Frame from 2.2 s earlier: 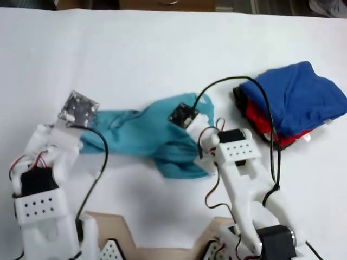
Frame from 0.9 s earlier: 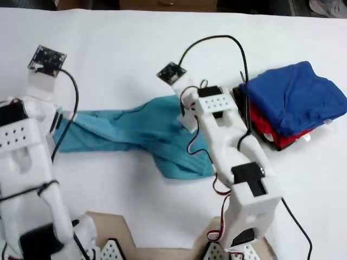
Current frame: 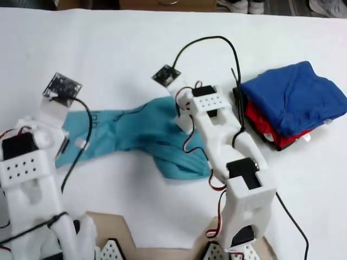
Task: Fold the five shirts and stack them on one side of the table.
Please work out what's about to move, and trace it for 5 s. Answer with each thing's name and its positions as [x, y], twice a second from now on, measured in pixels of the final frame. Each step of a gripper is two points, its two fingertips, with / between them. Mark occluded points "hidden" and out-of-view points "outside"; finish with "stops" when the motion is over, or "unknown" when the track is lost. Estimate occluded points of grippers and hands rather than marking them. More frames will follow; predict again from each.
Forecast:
teal printed shirt: [141, 137] [140, 137] [140, 137] [140, 135] [136, 132] [130, 130] [131, 129] [136, 131] stops
left gripper: [55, 131]/[69, 138] [59, 118]/[76, 122] [68, 116]/[79, 120] [72, 115]/[75, 116] [67, 102]/[69, 103] [66, 85]/[68, 86] [66, 82]/[69, 84] [63, 92]/[70, 94] [56, 105]/[69, 110] [50, 120]/[64, 127] [56, 135]/[69, 147]
right gripper: [179, 117]/[191, 109] [179, 116]/[191, 109] [180, 112]/[185, 109] [181, 110]/[183, 108] [181, 110]/[183, 109] [184, 118]/[187, 116] [192, 118]/[195, 116] [193, 115]/[198, 112] [183, 127]/[192, 121] [183, 130]/[193, 124] [182, 131]/[192, 125]

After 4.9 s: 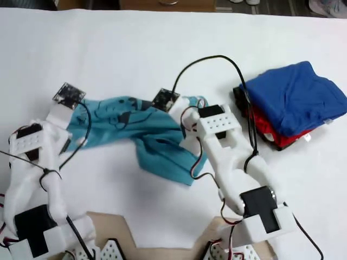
teal printed shirt: [137, 133] [137, 133] [137, 132] [137, 131] [137, 129] [137, 128] [136, 127] stops
left gripper: [55, 134]/[69, 145] [58, 140]/[70, 152] [60, 143]/[67, 151] [61, 144]/[65, 147] [62, 141]/[65, 144] [56, 134]/[58, 137] [56, 131]/[58, 133] [55, 131]/[57, 133] [52, 131]/[54, 133] stops
right gripper: [182, 131]/[192, 125] [182, 131]/[192, 125] [182, 131]/[192, 125] [182, 132]/[192, 125] [182, 132]/[192, 125] [177, 136]/[188, 128] [165, 146]/[175, 136] [155, 150]/[164, 139] [148, 148]/[157, 137] [156, 139]/[162, 133] [156, 140]/[162, 133]

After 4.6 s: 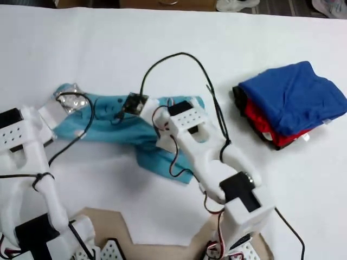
teal printed shirt: [136, 127] [136, 124] [136, 122] [137, 119] [136, 118] [136, 116] [136, 115] [139, 116] [145, 123] stops
left gripper: [51, 131]/[54, 133] [51, 131]/[53, 133] [51, 131]/[53, 133] [51, 131]/[53, 133] [52, 131]/[54, 133] [52, 131]/[54, 133] [52, 130]/[54, 133] [52, 128]/[54, 130] [51, 120]/[53, 122] [54, 122]/[56, 124] [54, 122]/[56, 124]
right gripper: [158, 137]/[164, 132] [155, 141]/[162, 133] [152, 145]/[160, 134] [149, 148]/[157, 135] [147, 143]/[156, 132] [147, 132]/[153, 125] [152, 118]/[155, 116] [165, 103]/[171, 99] [165, 100]/[179, 91] [154, 111]/[166, 101] [149, 111]/[161, 102]

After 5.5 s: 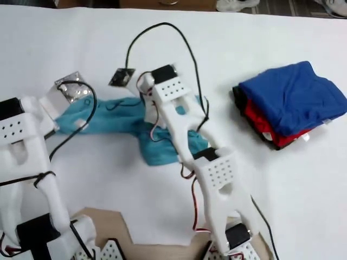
left gripper: [54, 122]/[56, 124] [54, 122]/[56, 124] [54, 122]/[56, 124] [55, 122]/[57, 124] [57, 124]/[59, 126] [59, 128]/[61, 131] stops
right gripper: [145, 112]/[157, 103] [134, 116]/[142, 109] [138, 115]/[141, 112] [160, 94]/[163, 92] [171, 95]/[177, 92] [178, 99]/[189, 95] [181, 113]/[194, 106] [179, 114]/[192, 107] [176, 117]/[187, 110] [173, 120]/[181, 115] [170, 120]/[173, 118]

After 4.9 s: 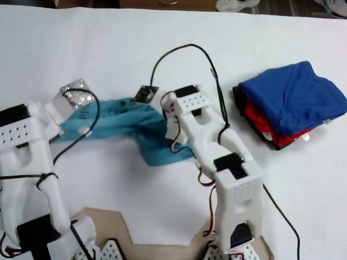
teal printed shirt: [143, 127] [144, 124] [143, 120] [141, 113] [130, 112] [122, 135] [131, 157] [156, 143] [162, 139] [157, 141] [158, 140]
left gripper: [58, 127]/[60, 129] [56, 122]/[58, 124] [51, 111]/[53, 113] [36, 90]/[39, 92] [10, 81]/[13, 82] [0, 120]/[0, 121] [0, 145]/[0, 146] [0, 118]/[2, 119] [0, 108]/[2, 108] [7, 104]/[8, 105] [17, 95]/[22, 96]
right gripper: [166, 122]/[170, 120] [176, 108]/[179, 106] [177, 93]/[181, 90] [183, 75]/[186, 71] [209, 71]/[214, 62] [248, 93]/[256, 79] [272, 114]/[284, 100] [291, 116]/[306, 104] [296, 123]/[313, 112] [291, 121]/[306, 110] [284, 107]/[299, 97]

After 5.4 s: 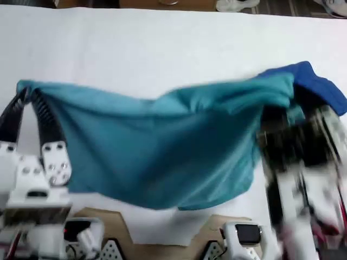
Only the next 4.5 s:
teal printed shirt: [160, 139] [160, 118] [160, 100] [162, 101] [164, 111] [165, 120] stops
left gripper: [26, 88]/[33, 89] [43, 71]/[49, 72] [57, 54]/[62, 55] [63, 48]/[67, 50] [76, 81]/[79, 83] [86, 110]/[88, 112] [86, 124]/[88, 127] [83, 128]/[88, 133] [67, 106]/[81, 117] [55, 87]/[72, 98]
right gripper: [279, 95]/[292, 86] [256, 77]/[265, 70] [235, 63]/[241, 59] [227, 71]/[232, 67] [226, 97]/[231, 93] [225, 120]/[229, 117] [222, 133]/[226, 131] [219, 142]/[225, 138] [222, 131]/[235, 124] [228, 119]/[243, 110]

